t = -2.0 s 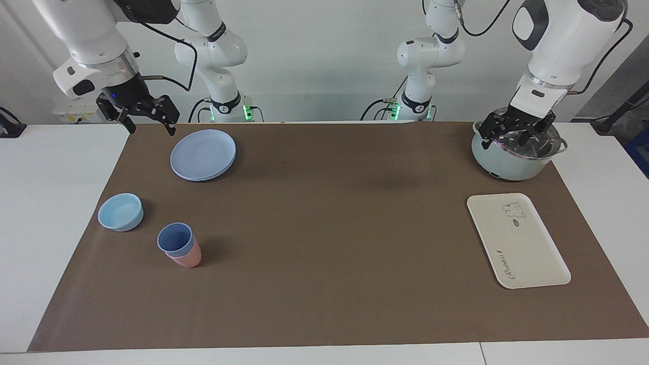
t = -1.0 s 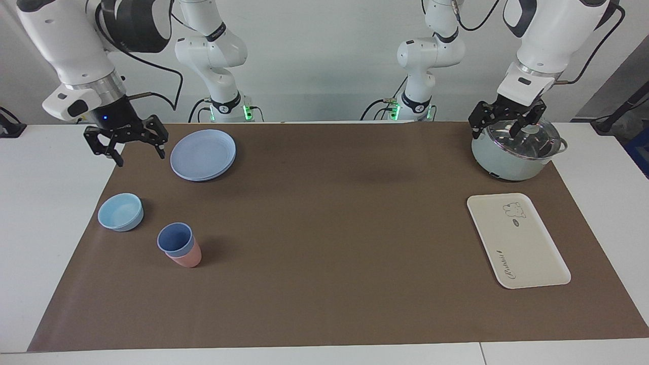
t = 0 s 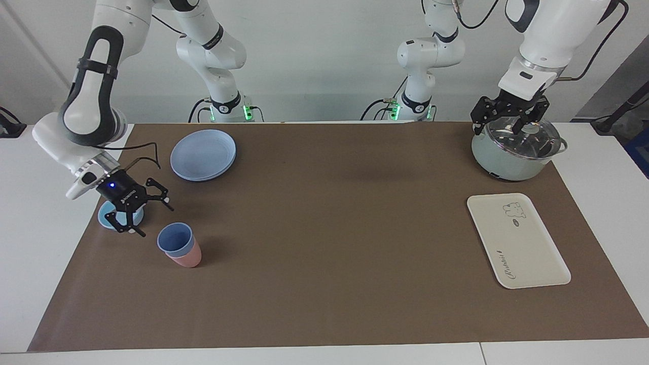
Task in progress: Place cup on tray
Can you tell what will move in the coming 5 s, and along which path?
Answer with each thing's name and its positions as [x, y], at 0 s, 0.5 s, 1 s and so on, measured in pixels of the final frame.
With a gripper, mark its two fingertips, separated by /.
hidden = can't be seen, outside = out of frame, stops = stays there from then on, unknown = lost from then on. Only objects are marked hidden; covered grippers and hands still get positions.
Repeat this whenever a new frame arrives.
blue cup: [180, 244] [180, 244] [180, 245] [182, 245] [184, 242] [185, 223] [208, 198] [265, 178] [290, 162] [295, 159] [295, 159]
pink cup: [182, 249] [182, 249] [184, 250] [186, 250] [187, 248] [186, 228] [206, 202] [257, 182] [277, 165] [282, 162] [282, 162]
robot's left gripper: [479, 132]/[514, 131] [479, 132]/[514, 131] [479, 132]/[515, 131] [480, 132]/[515, 131] [478, 132]/[513, 131] [480, 132]/[515, 131] [465, 136]/[497, 136] [413, 139]/[434, 138] [346, 161]/[362, 155] [327, 165]/[341, 158] [307, 156]/[321, 151]
robot's right gripper: [146, 235]/[172, 212] [156, 253]/[182, 230] [165, 260]/[191, 237] [179, 262]/[205, 239] [180, 263]/[204, 242] [177, 240]/[201, 217] [210, 213]/[233, 191] [263, 194]/[284, 175] [282, 176]/[300, 158] stops

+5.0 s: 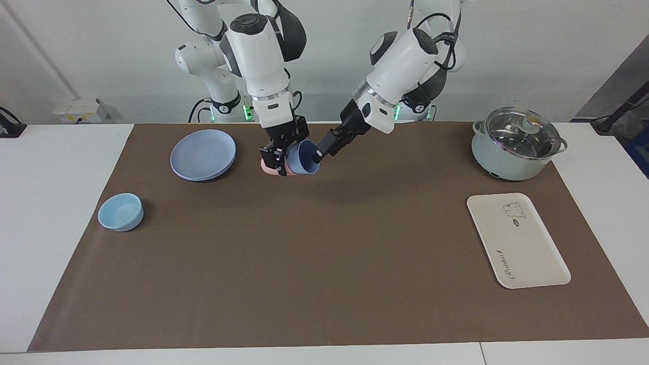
blue cup: [295, 159] [296, 159] [300, 160] [346, 176] [408, 190] [453, 191] [524, 203] [531, 226] [537, 236] stops
pink cup: [282, 162] [283, 162] [282, 163] [285, 163] [263, 174] [219, 192] [176, 239] [180, 246] stops
robot's left gripper: [308, 156]/[322, 151] [311, 159]/[313, 158] [317, 160]/[318, 160] [370, 177]/[371, 176] [439, 186]/[440, 185] [507, 185]/[509, 185] [542, 200]/[544, 199] [551, 227]/[552, 226] [555, 234]/[556, 234] [552, 236]/[563, 231] [546, 221]/[561, 214]
robot's right gripper: [285, 175]/[303, 157] [284, 175]/[302, 157] [282, 177]/[301, 159] [282, 178]/[300, 159] [238, 196]/[264, 177] [185, 236]/[212, 214] [168, 255]/[191, 233] [175, 262]/[197, 241] [167, 258]/[192, 233] [141, 226]/[171, 202] [144, 221]/[179, 205]

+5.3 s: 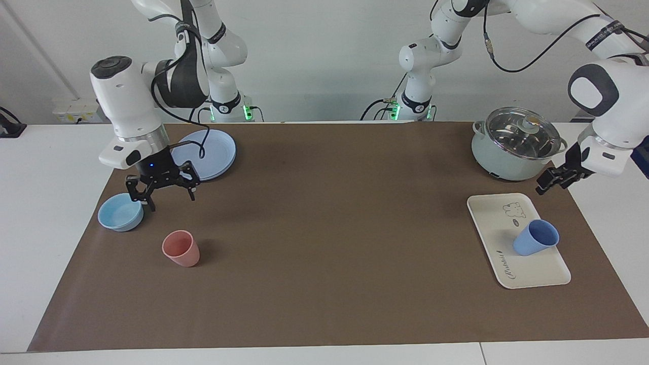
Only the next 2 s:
robot's left gripper: [543, 194]/[564, 188] [503, 154]/[536, 151] [485, 143]/[520, 141] [482, 147]/[517, 148] [484, 148]/[519, 148]
robot's right gripper: [155, 209]/[192, 200] [144, 159]/[183, 156] [128, 129]/[167, 128] [131, 127]/[170, 126] [133, 127]/[172, 126]

